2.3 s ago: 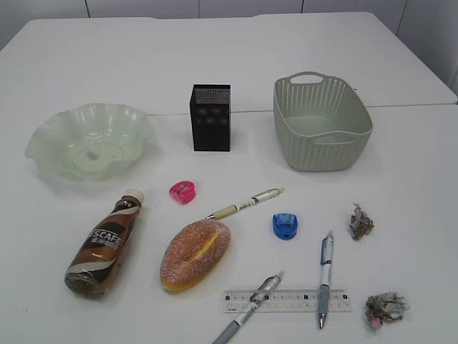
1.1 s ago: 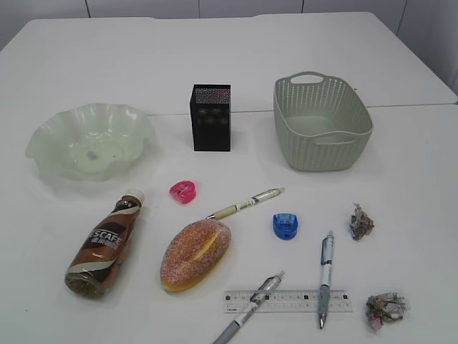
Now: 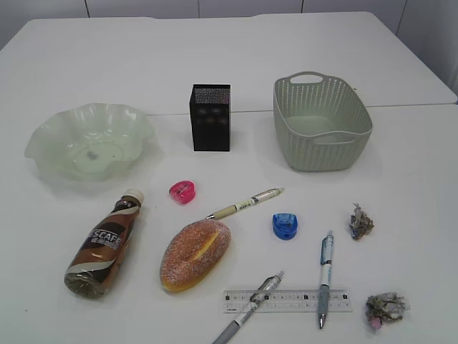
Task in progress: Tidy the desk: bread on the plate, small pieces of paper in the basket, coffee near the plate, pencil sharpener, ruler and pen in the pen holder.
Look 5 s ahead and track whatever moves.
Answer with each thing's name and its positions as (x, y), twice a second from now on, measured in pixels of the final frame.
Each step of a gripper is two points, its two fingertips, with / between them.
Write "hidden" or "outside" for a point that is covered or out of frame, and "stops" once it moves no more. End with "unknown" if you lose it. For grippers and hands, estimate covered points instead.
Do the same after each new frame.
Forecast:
sugared bread roll: (195, 255) (195, 255) (195, 255) (195, 255) (196, 255) (197, 257) (197, 258) (197, 260) (193, 264) (147, 176) (97, 113)
robot's left gripper: outside outside outside (121, 174)/(135, 181) (172, 211)/(200, 232) (185, 201)/(213, 221) (187, 221)/(215, 240) (193, 236)/(221, 251) (197, 245)/(212, 254) (185, 144)/(202, 148) (72, 80)/(91, 80)

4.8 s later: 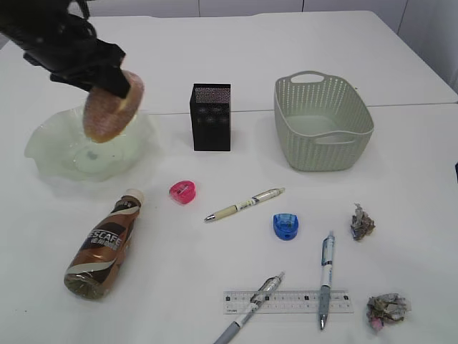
sugared bread roll: (112, 106) (75, 123) (92, 140) stops
robot's left gripper: (107, 89)/(125, 89) (70, 107)/(88, 107) (70, 116)/(101, 116) (49, 103)/(82, 102) (13, 109)/(48, 109) outside/(1, 158) outside outside stops
robot's right gripper: outside outside outside outside (451, 198)/outside (441, 188)/outside (388, 189)/(412, 189) (354, 217)/(375, 215) (347, 215)/(377, 211) (346, 228)/(375, 225) (351, 227)/(368, 225)

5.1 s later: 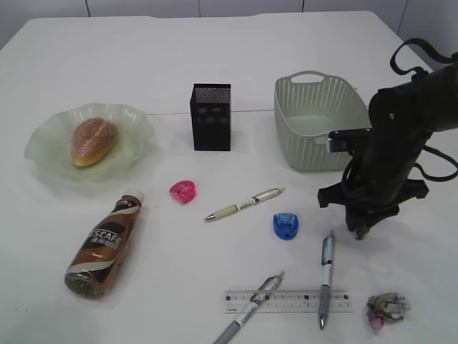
small crumpled paper: (361, 225) (356, 132) hidden hidden hidden hidden hidden hidden hidden hidden hidden
crumpled paper with pink spot: (387, 309) (387, 309) (387, 309) (387, 309) (387, 309) (387, 309) (387, 309) (387, 309) (385, 308) (380, 305) (378, 303)
robot's right gripper: (353, 226)/(366, 225) (353, 137)/(364, 137) (320, 81)/(330, 81) (318, 99)/(354, 99) (354, 164)/(393, 157) (399, 271)/(442, 261) (381, 307)/(421, 293) (370, 311)/(410, 298) (366, 323)/(405, 309) (377, 320)/(395, 314) (372, 281)/(389, 276)

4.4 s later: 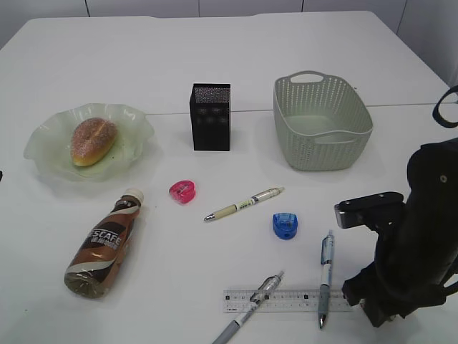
crumpled paper with pink spot: (380, 305) (378, 303) (377, 301) (376, 300) (376, 300) (375, 301) (373, 302) (369, 283) (353, 217) hidden hidden
robot's right gripper: (374, 321)/(397, 313) (376, 307)/(393, 301) (371, 244)/(390, 238) (366, 294)/(400, 282) (363, 307)/(396, 295) (367, 302)/(387, 294) (374, 299)/(380, 297) (377, 289)/(379, 288) (350, 187)/(353, 186) (325, 99)/(328, 99) (307, 94)/(337, 93)

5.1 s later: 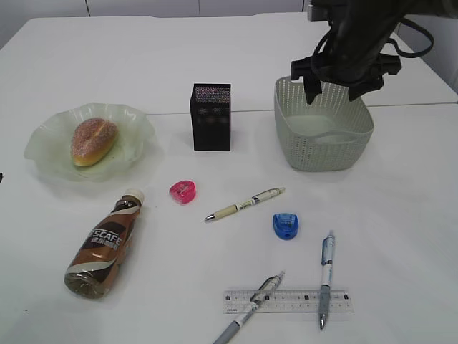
brown Nescafe coffee bottle: (104, 246) (104, 246) (104, 246) (104, 246) (104, 246) (104, 246) (105, 245) (104, 243) (87, 243) (46, 203) (49, 168)
robot's left gripper: outside outside outside/(30, 171) (78, 192)/(111, 198) (94, 214)/(128, 220) (96, 227)/(130, 232) (100, 235)/(130, 240) (107, 228)/(129, 232) (90, 236)/(113, 240) (35, 189)/(62, 195) (32, 143)/(58, 143)
robot's right gripper: (313, 99)/(348, 96) (338, 112)/(380, 105) (400, 208)/(448, 198) (415, 241)/outside (411, 236)/outside stops

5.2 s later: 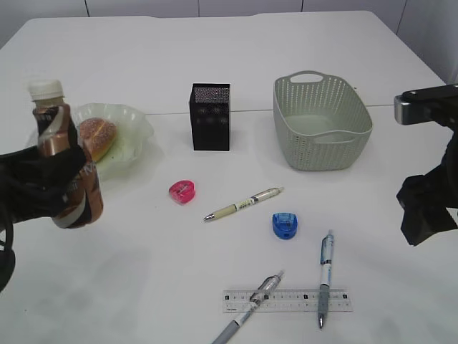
brown Nescafe coffee bottle: (67, 158) (90, 167) (113, 177) (132, 175) (132, 173) (128, 180) (122, 190) stops
robot's left gripper: (54, 152)/(78, 154) (84, 166)/(107, 170) (112, 183)/(133, 190) (127, 176)/(147, 182) (123, 175)/(149, 184) (121, 171)/(151, 183) (117, 117)/(150, 134) (38, 63)/(79, 75) outside outside/(2, 250) outside
robot's right gripper: (413, 237)/outside (411, 233)/outside (412, 233)/outside (412, 233)/outside (415, 232)/outside (416, 232)/outside (416, 232)/outside (416, 232)/outside (413, 233)/outside (398, 233)/(445, 224) (339, 197)/(384, 192)

